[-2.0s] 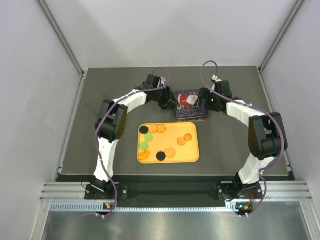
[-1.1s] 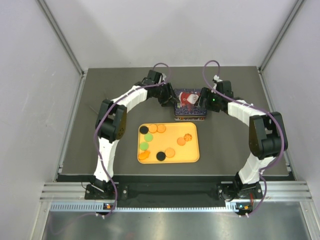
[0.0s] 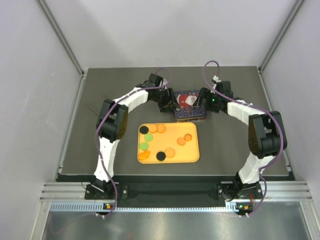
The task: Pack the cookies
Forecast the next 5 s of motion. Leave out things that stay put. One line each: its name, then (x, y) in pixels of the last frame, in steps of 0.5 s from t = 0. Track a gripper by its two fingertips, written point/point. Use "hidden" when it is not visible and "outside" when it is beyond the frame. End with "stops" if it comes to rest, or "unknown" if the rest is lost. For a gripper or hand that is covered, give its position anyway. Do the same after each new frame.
robot's right gripper: (193, 106)/(205, 109) (193, 106)/(205, 109) (193, 106)/(205, 109) (193, 106)/(205, 109) (193, 106)/(205, 109) (193, 102)/(205, 104) (190, 101)/(203, 102) (189, 100)/(203, 101) (196, 93)/(211, 96) (194, 114)/(209, 119) (189, 109)/(200, 117)

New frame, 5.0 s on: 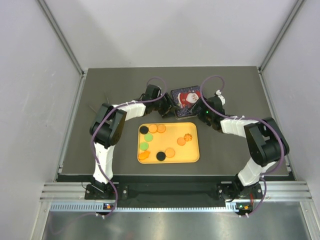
blue Santa tin lid: (188, 101) (187, 100) (186, 98) (187, 98) (192, 101) (195, 106) stops
square cookie tin base: (187, 104) (186, 102) (185, 101) (186, 101) (189, 104) (192, 106) stops
robot's left gripper: (175, 115)/(180, 109) (168, 109)/(176, 105) (163, 84)/(169, 80) (174, 88)/(177, 84) (173, 103)/(175, 98) (174, 107)/(177, 102) (176, 101)/(180, 97) (173, 111)/(179, 107) (173, 111)/(179, 107) (174, 110)/(180, 105) (176, 105)/(181, 100)
robot's right gripper: (189, 109)/(201, 118) (191, 103)/(202, 112) (190, 102)/(202, 110) (192, 99)/(204, 107) (194, 95)/(207, 101) (194, 97)/(208, 101) (196, 97)/(210, 102) (198, 97)/(211, 102) (199, 96)/(212, 101) (203, 97)/(216, 103) (203, 103)/(215, 109)

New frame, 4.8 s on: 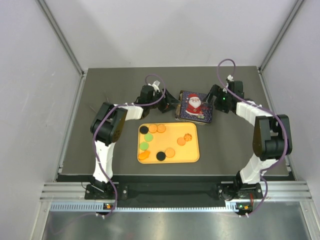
robot's left gripper: (175, 107)/(180, 102) (178, 101)/(183, 96) (179, 105)/(185, 100) (181, 109)/(187, 104) (182, 110)/(187, 105) (182, 110)/(188, 105) (182, 111)/(188, 106) (182, 111)/(188, 106) (182, 112)/(186, 108) (183, 112)/(186, 108) (185, 114)/(188, 112)
robot's right gripper: (203, 102)/(216, 108) (202, 104)/(215, 110) (203, 103)/(214, 109) (205, 101)/(214, 105) (204, 98)/(213, 102) (203, 97)/(213, 102) (202, 98)/(213, 102) (200, 98)/(212, 102) (197, 98)/(211, 101) (194, 95)/(209, 97) (194, 93)/(209, 93)

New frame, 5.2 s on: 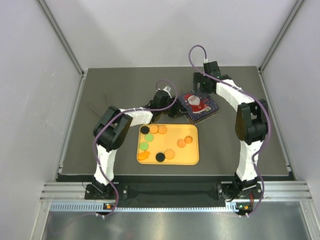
robot's left gripper: (185, 113)/(188, 111) (179, 105)/(183, 103) (185, 87)/(185, 87) (184, 98)/(184, 98) (182, 100)/(182, 100) (181, 107)/(181, 107) (170, 95)/(170, 95) (177, 98)/(178, 97) (179, 99)/(180, 98) (178, 107)/(179, 106) (180, 109)/(180, 108)
robot's right gripper: (194, 91)/(209, 92) (195, 90)/(207, 91) (201, 103)/(203, 103) (201, 103)/(203, 103) (199, 96)/(201, 96) (191, 94)/(193, 94) (185, 92)/(187, 92) (202, 102)/(204, 102) (207, 118)/(209, 118) (210, 115)/(212, 116) (218, 95)/(220, 95)

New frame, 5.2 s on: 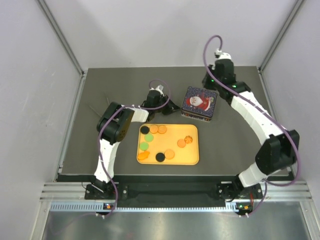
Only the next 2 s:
robot's left gripper: (180, 109)/(180, 109) (179, 108)/(179, 108) (175, 106)/(177, 104) (158, 97)/(166, 93) (143, 109)/(152, 107)
robot's right gripper: (203, 82)/(205, 82) (187, 105)/(188, 105) (189, 98)/(199, 98) (213, 93)/(230, 97) (216, 100)/(233, 103)

